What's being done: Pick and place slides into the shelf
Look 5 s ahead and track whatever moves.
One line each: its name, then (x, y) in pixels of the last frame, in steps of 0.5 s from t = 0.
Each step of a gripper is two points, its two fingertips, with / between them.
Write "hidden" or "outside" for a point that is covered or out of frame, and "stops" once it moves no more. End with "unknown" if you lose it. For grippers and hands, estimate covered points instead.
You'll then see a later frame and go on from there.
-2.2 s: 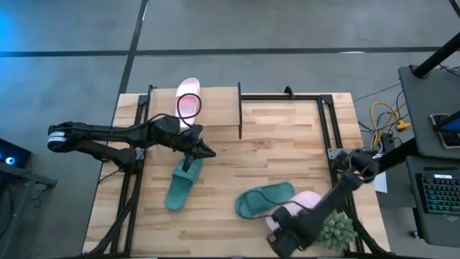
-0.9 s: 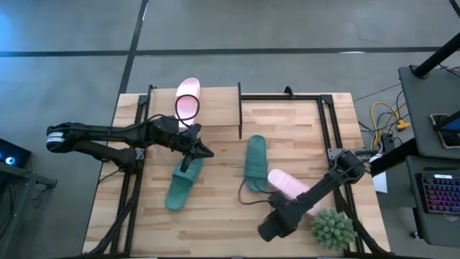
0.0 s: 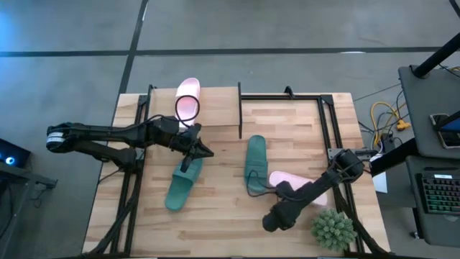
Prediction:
pink slide sandal: (298, 189) (297, 188) (297, 188) (294, 186) (290, 182) (280, 179) (253, 178) (242, 190) (244, 204) (256, 207) (259, 206)
robot's left gripper: (212, 153)/(212, 153) (212, 153)/(212, 154) (211, 154)/(211, 154) (211, 154)/(211, 154) (211, 154)/(211, 154) (211, 153)/(211, 153) (208, 155)/(208, 155) (196, 149)/(196, 149) (192, 147)/(192, 148) stops
robot's right gripper: (296, 198)/(302, 194) (293, 197)/(300, 190) (292, 197)/(299, 189) (290, 192)/(296, 184) (292, 187)/(296, 184) (278, 174)/(282, 174) (251, 175)/(253, 176) (243, 185)/(245, 188) (242, 202)/(249, 203) (261, 197)/(270, 194) (261, 214)/(266, 206)

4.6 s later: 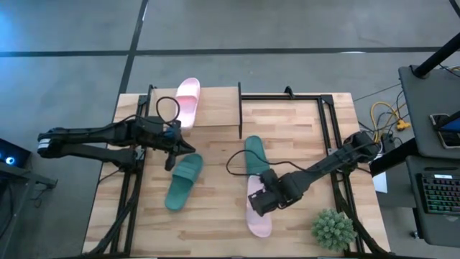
pink slide sandal: (258, 206) (259, 206) (259, 206) (259, 206) (255, 208) (238, 202) (221, 187) (221, 186) (222, 200) (224, 212) (226, 216)
green slide sandal: (257, 165) (257, 165) (257, 165) (257, 165) (257, 165) (258, 163) (258, 160) (258, 160) (260, 170) (261, 178) (260, 179)
robot's left gripper: (194, 149)/(194, 149) (192, 148)/(192, 148) (192, 148)/(192, 148) (192, 148)/(192, 148) (191, 148)/(191, 148) (191, 148)/(191, 148) (189, 149)/(189, 149) (187, 155)/(187, 155) (187, 156)/(187, 156) (188, 156)/(188, 156) (186, 166)/(186, 166)
robot's right gripper: (262, 198)/(271, 194) (261, 212)/(266, 204) (257, 216)/(261, 209) (261, 207)/(266, 200) (281, 216)/(285, 212) (244, 223)/(247, 218) (224, 193)/(227, 189) (236, 177)/(240, 173) (238, 188)/(242, 184) (242, 215)/(246, 211) (237, 226)/(239, 221)

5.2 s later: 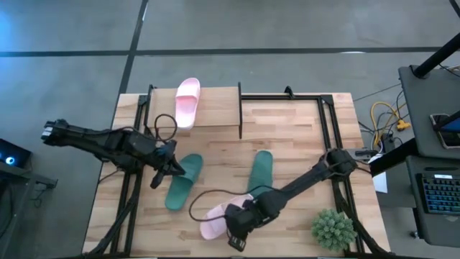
pink slide sandal: (226, 217) (225, 217) (223, 218) (223, 211) (230, 179) (228, 177) (227, 179) stops
robot's left gripper: (184, 172)/(184, 172) (180, 185)/(180, 185) (179, 186)/(179, 186) (176, 184)/(176, 184) (177, 183)/(177, 183) (177, 183)/(177, 183) (177, 183)/(177, 183) (177, 183)/(177, 183) (179, 180)/(179, 180) stops
robot's right gripper: (234, 235)/(236, 230) (226, 228)/(229, 224) (215, 222)/(219, 217) (210, 214)/(212, 212) (224, 173)/(224, 173) (220, 169)/(220, 169) (216, 171)/(221, 173) (215, 182)/(222, 177) (226, 183)/(224, 173) (222, 175)/(220, 166) (222, 175)/(219, 166)

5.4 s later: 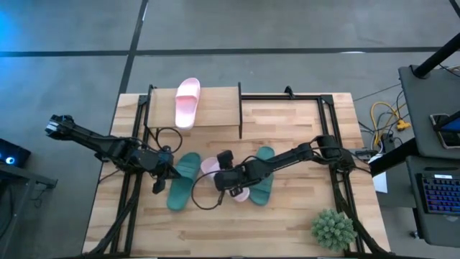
pink slide sandal: (224, 179) (224, 177) (217, 158) (213, 127) (212, 100) (211, 101) stops
robot's left gripper: (180, 176)/(180, 176) (180, 176)/(180, 176) (182, 167)/(182, 167) (173, 147)/(173, 147) (154, 126)/(154, 126) (145, 116)/(145, 116) (148, 113)/(148, 113) (147, 113)/(147, 113) (143, 112)/(143, 112) stops
robot's right gripper: (222, 175)/(220, 167) (220, 166)/(220, 166) (218, 147)/(218, 147) (222, 102)/(222, 102) (221, 88)/(221, 88) (216, 91)/(217, 91) (212, 93)/(215, 91) (209, 95)/(214, 90) (228, 106)/(231, 104) (226, 112)/(226, 112) (221, 114)/(221, 114)

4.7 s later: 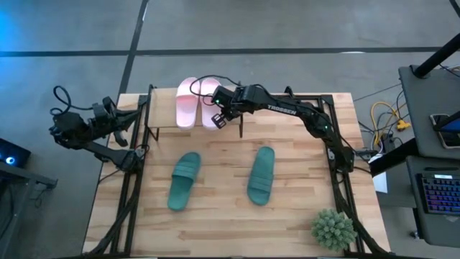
green slide sandal: (262, 176) (262, 176) (262, 176) (262, 176) (262, 176) (262, 176) (262, 176) (262, 176) (266, 179) (254, 167) (240, 164)
robot's right gripper: (226, 114)/(226, 114) (221, 113)/(221, 113) (238, 120)/(238, 120) (261, 156)/(261, 156) (264, 166)/(264, 166) (260, 167)/(261, 165) (266, 178)/(269, 171) (266, 185)/(268, 181) (262, 186)/(262, 185) (242, 154)/(243, 155) (229, 162)/(230, 163)

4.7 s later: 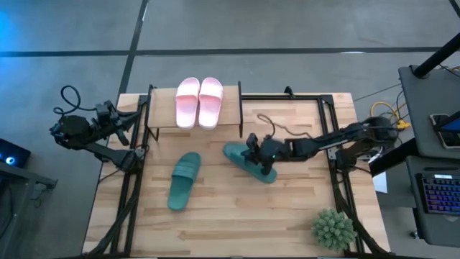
green slide sandal: (249, 162) (234, 165) (225, 168) (225, 168) (218, 162) (212, 157) stops
green slide sandal: (183, 181) (183, 181) (183, 181) (183, 181) (183, 181) (183, 181) (183, 181) (183, 181) (184, 180) (185, 176) (187, 160)
robot's left gripper: (142, 113)/(143, 113) (145, 118)/(145, 118) (146, 121)/(147, 121) (155, 130)/(155, 130) (155, 131)/(156, 131) (157, 133)/(157, 133) (170, 163)/(170, 163) (178, 200)/(178, 200) (171, 223)/(171, 223) (177, 217)/(177, 217) (189, 195)/(189, 195)
robot's right gripper: (241, 154)/(241, 154) (218, 164)/(220, 167) (215, 173)/(220, 174) (253, 197)/(254, 196) (243, 186)/(243, 186) (226, 182)/(226, 182) (240, 169)/(240, 169) (256, 177)/(256, 177) stops

